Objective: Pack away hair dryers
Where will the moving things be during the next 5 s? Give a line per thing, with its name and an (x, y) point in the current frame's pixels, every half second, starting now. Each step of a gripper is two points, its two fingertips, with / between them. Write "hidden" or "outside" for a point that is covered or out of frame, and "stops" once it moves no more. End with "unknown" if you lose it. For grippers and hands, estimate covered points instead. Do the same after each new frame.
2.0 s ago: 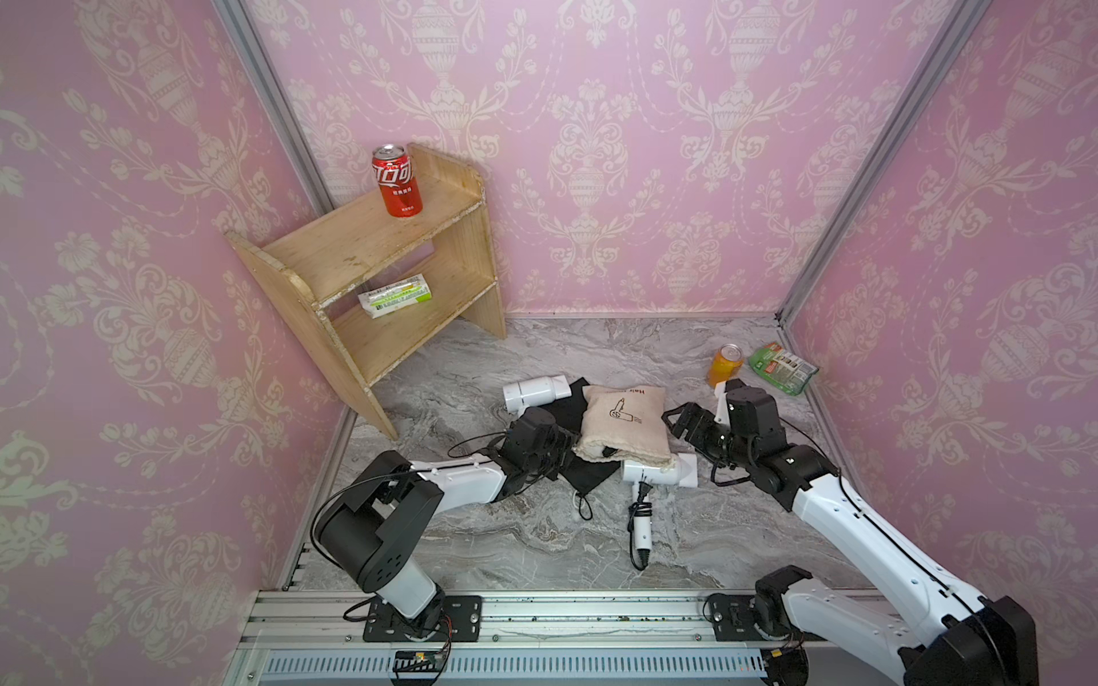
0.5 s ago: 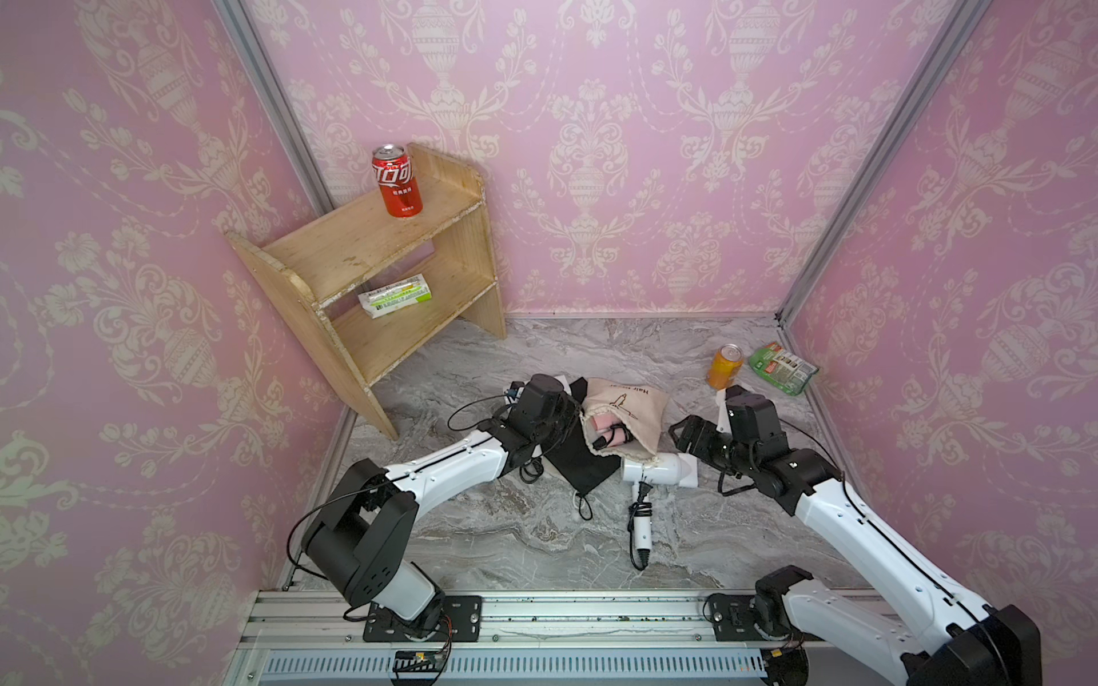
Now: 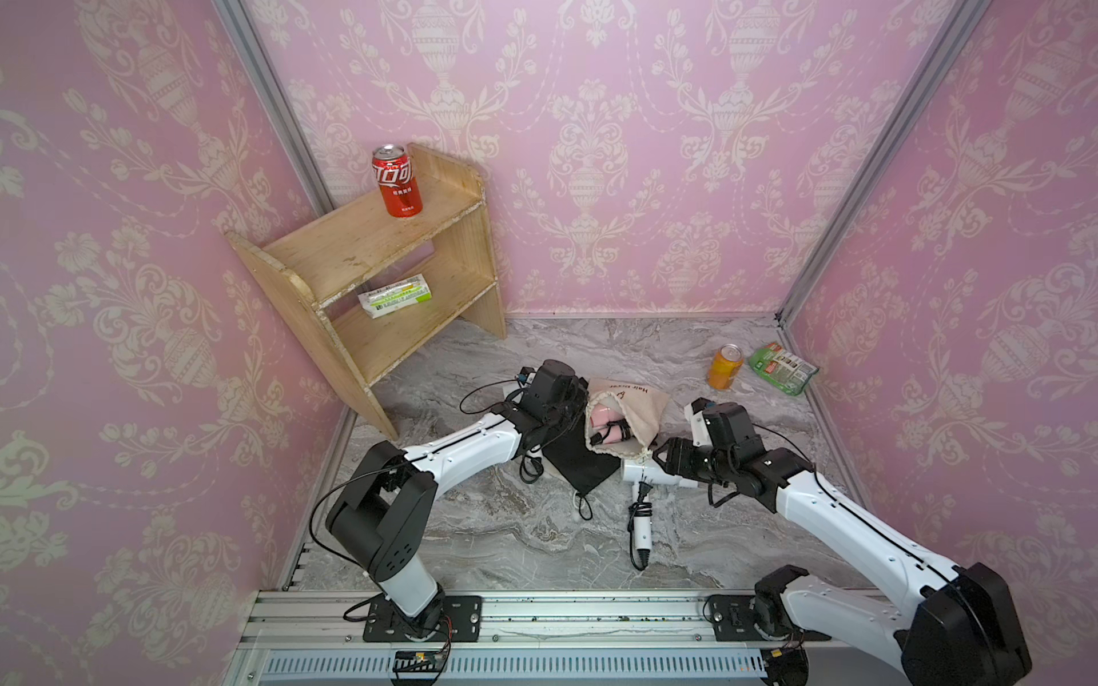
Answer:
beige drawstring bag: (626, 418) (626, 417) (624, 417) (623, 415) (626, 403) (628, 376) (631, 374) (633, 370) (630, 358) stops
robot's left gripper: (584, 397)/(585, 396) (583, 390)/(583, 389) (582, 390)/(582, 389) (573, 387)/(573, 386) (560, 375)/(560, 374) (541, 328)/(542, 327) (519, 343)/(519, 342) (520, 334)/(521, 334) (556, 281)/(557, 280) (588, 302)/(589, 302) (584, 328)/(605, 324)
robot's right gripper: (668, 443)/(692, 452) (640, 458)/(661, 460) (634, 458)/(640, 457) (648, 457)/(649, 457) (682, 435)/(683, 435) (705, 389)/(706, 390) (735, 387)/(736, 387) (736, 365)/(738, 366) (726, 301)/(727, 301) (678, 314)/(678, 315) (650, 342)/(668, 346)

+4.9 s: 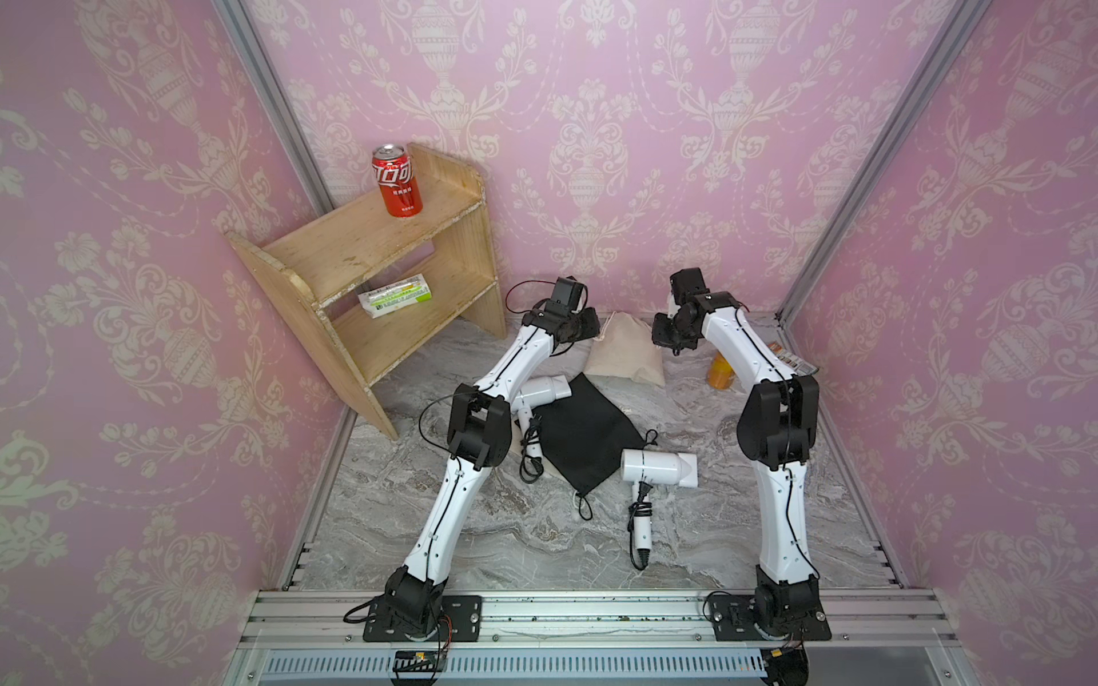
white folding hair dryer: (535, 408) (535, 408) (535, 408) (535, 408) (535, 408) (541, 406) (550, 403) (559, 399) (602, 401) (637, 405) (641, 404)
robot's left gripper: (588, 326)/(598, 324) (574, 304)/(612, 301) (532, 346)/(574, 341) (505, 429)/(548, 419) (514, 438)/(546, 430) (522, 439)/(544, 434) (523, 433)/(539, 430) (520, 431)/(537, 432) (569, 423)/(584, 435) (591, 414)/(604, 429) (596, 410)/(607, 425)
robot's right gripper: (658, 340)/(663, 341) (645, 317)/(684, 322) (665, 368)/(711, 371) (670, 432)/(713, 435) (653, 435)/(693, 437) (648, 437)/(687, 439) (648, 435)/(687, 437) (646, 409)/(688, 409) (619, 354)/(653, 346) (608, 374)/(636, 365) (609, 380)/(631, 372)

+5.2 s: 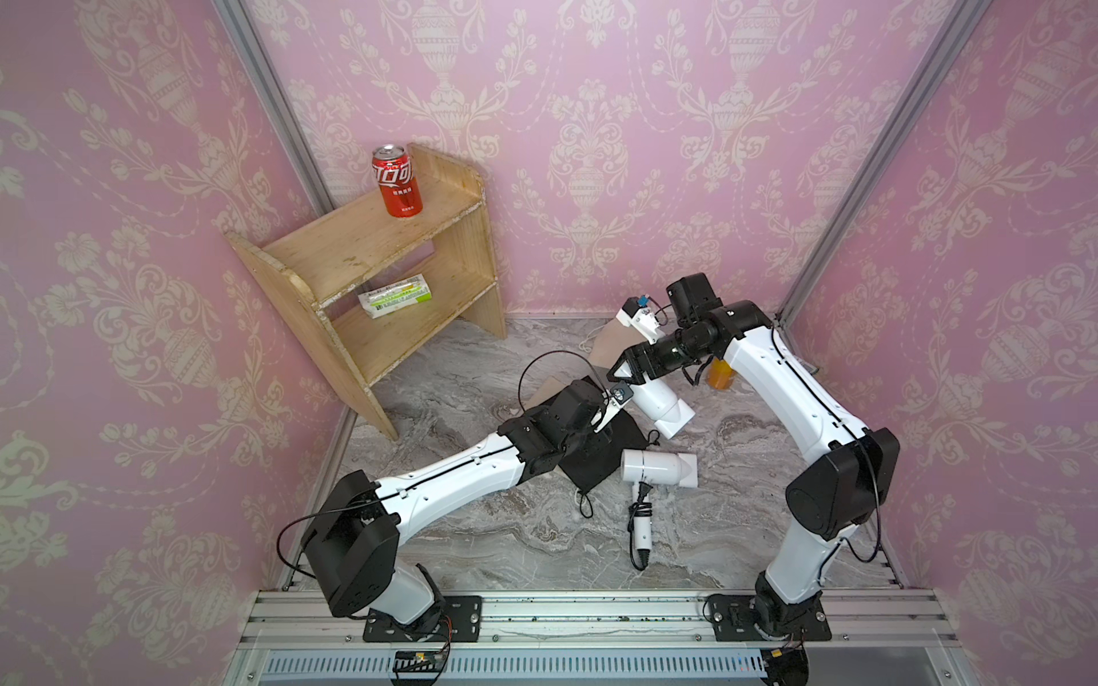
white folding hair dryer: (643, 403) (639, 396) (634, 387) (625, 379) (620, 376) (611, 373) (607, 359) (622, 365) (628, 368) stops
robot's left gripper: (595, 407)/(606, 422) (588, 394)/(602, 407) (585, 386)/(599, 398) (579, 370)/(597, 378) (582, 366)/(600, 372) (587, 367)/(605, 373) (582, 353)/(599, 357) (600, 359)/(615, 365) (607, 361)/(623, 368) (603, 357)/(622, 364) (564, 348)/(594, 357)
robot's right gripper: (609, 378)/(628, 370) (602, 361)/(622, 354) (601, 351)/(622, 346) (601, 334)/(623, 333) (604, 331)/(628, 334) (609, 335)/(634, 338) (630, 361)/(660, 360) (625, 345)/(653, 338) (611, 336)/(637, 332) (612, 332)/(631, 331) (618, 329)/(638, 328)

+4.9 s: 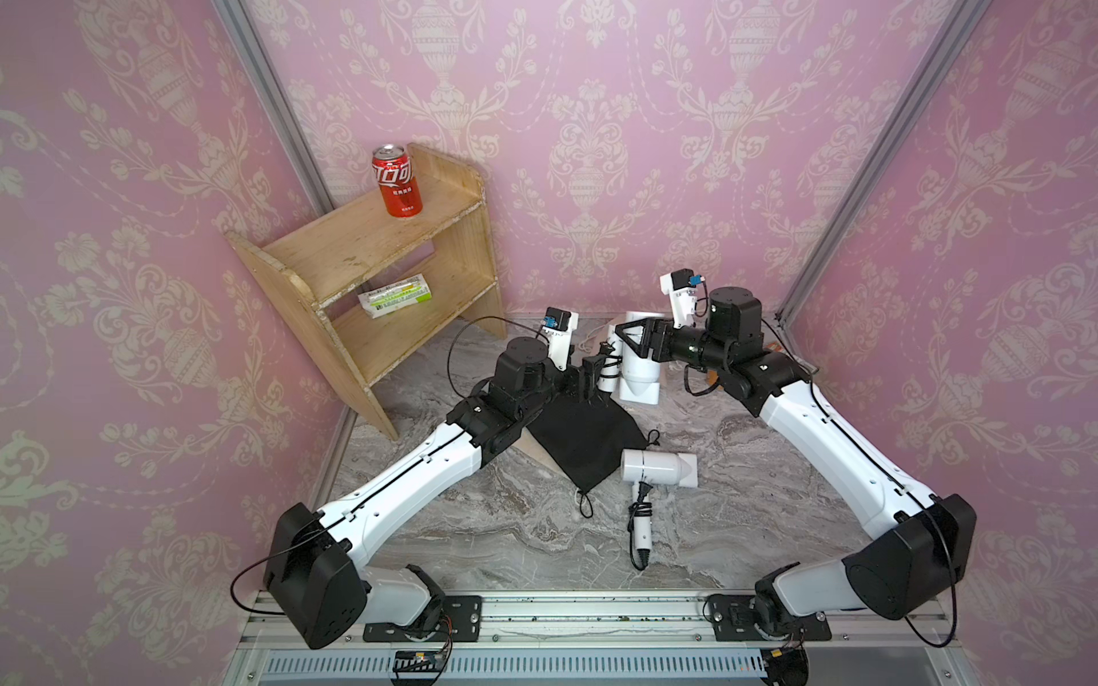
white folding hair dryer: (633, 362) (638, 365) (640, 365) (643, 365) (639, 367) (631, 355) (619, 340) (601, 335) (595, 332) stops
robot's left gripper: (574, 349)/(603, 359) (546, 358)/(576, 362) (573, 367)/(602, 370) (584, 368)/(613, 371) (527, 349)/(562, 347) (563, 349)/(587, 350) (576, 344)/(594, 351) (574, 338)/(591, 344) (573, 331)/(581, 335) stops
robot's right gripper: (617, 328)/(637, 327) (623, 332)/(643, 331) (625, 330)/(642, 330) (627, 328)/(645, 328) (623, 332)/(640, 332) (617, 322)/(633, 322) (601, 306)/(614, 305) (580, 306)/(590, 300) (576, 305)/(584, 301) (570, 302)/(577, 296) (566, 309)/(577, 297)

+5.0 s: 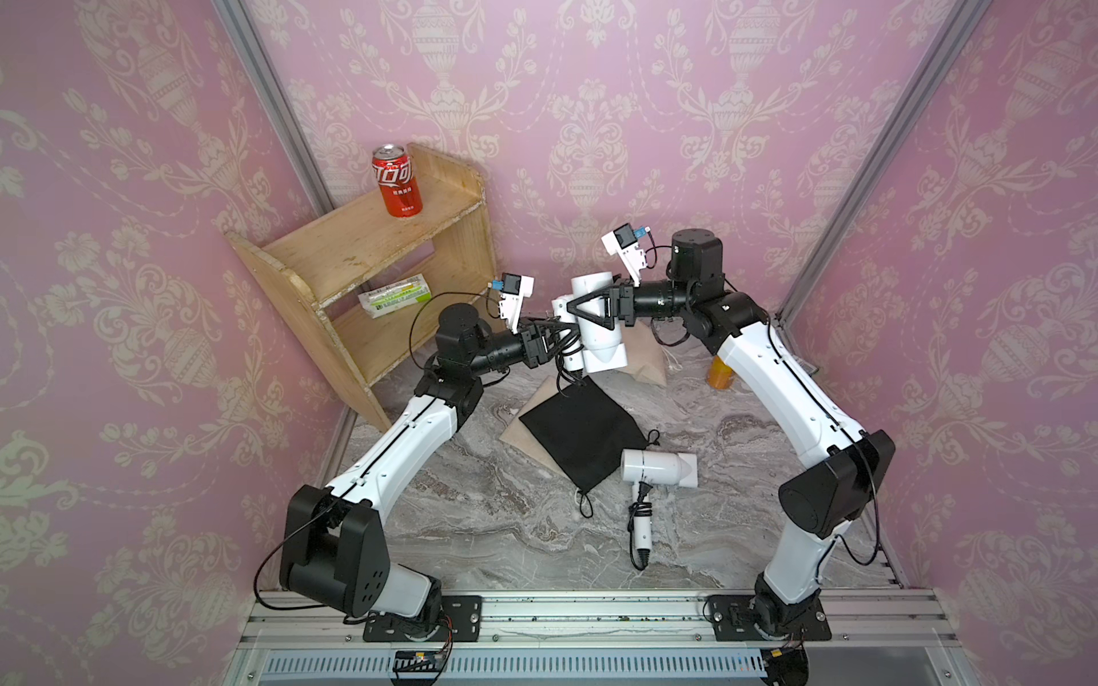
white folding hair dryer: (592, 326) (571, 345) (519, 376) (487, 391) (476, 392) (474, 391) (466, 387) (457, 383) (467, 394) (479, 406) (482, 410)
black drawstring bag: (585, 434) (585, 434) (585, 434) (585, 434) (584, 433) (582, 429) (571, 422) (552, 423) stops
robot's left gripper: (571, 325)/(578, 329) (545, 342)/(558, 344) (497, 379)/(514, 378) (461, 392)/(479, 390) (453, 393)/(472, 390) (452, 392)/(471, 389) (444, 390)/(463, 386) (431, 386)/(450, 381) (439, 392)/(457, 387) (456, 411)/(472, 404) (458, 413)/(475, 406)
robot's right gripper: (567, 308)/(577, 296) (566, 310)/(587, 301) (600, 343)/(631, 337) (582, 456)/(604, 437) (576, 492)/(595, 470) (578, 475)/(578, 474) (536, 429)/(536, 428) (501, 432)/(521, 418) (551, 459)/(570, 435) (558, 465)/(570, 441) (551, 466)/(557, 451)

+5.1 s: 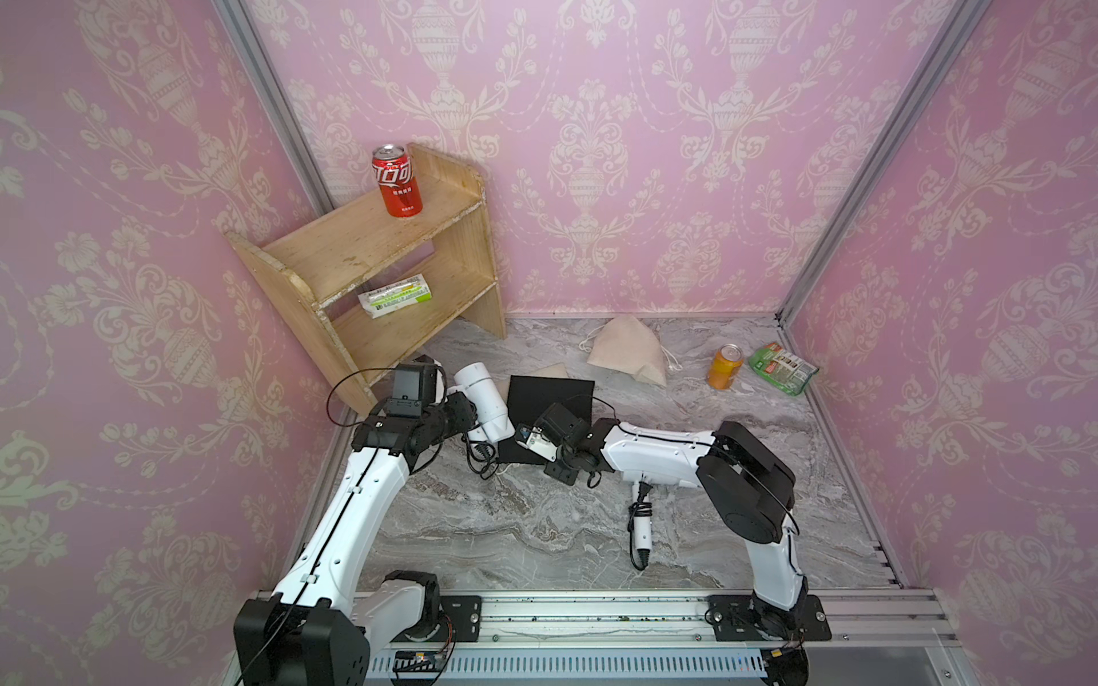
white folding hair dryer: (482, 410) (482, 422) (492, 450) (518, 472) (534, 477) (540, 473) (541, 466) (538, 457) (538, 450) (538, 445) (542, 442)
robot's left gripper: (459, 415)/(475, 408) (459, 427)/(475, 420) (471, 455)/(486, 448) (495, 476)/(509, 469) (513, 478)/(527, 473) (518, 478)/(532, 472) (524, 470)/(537, 465) (520, 456)/(533, 450) (507, 448)/(520, 441) (515, 439)/(527, 432) (528, 437)/(538, 431)
robot's right gripper: (552, 463)/(555, 455) (545, 454)/(545, 453) (542, 426)/(543, 425) (536, 412)/(537, 411) (542, 414)/(542, 414) (544, 408)/(544, 408) (546, 419)/(546, 419) (542, 425)/(543, 425) (546, 433)/(547, 433) (539, 419)/(539, 419) (531, 410)/(532, 409)

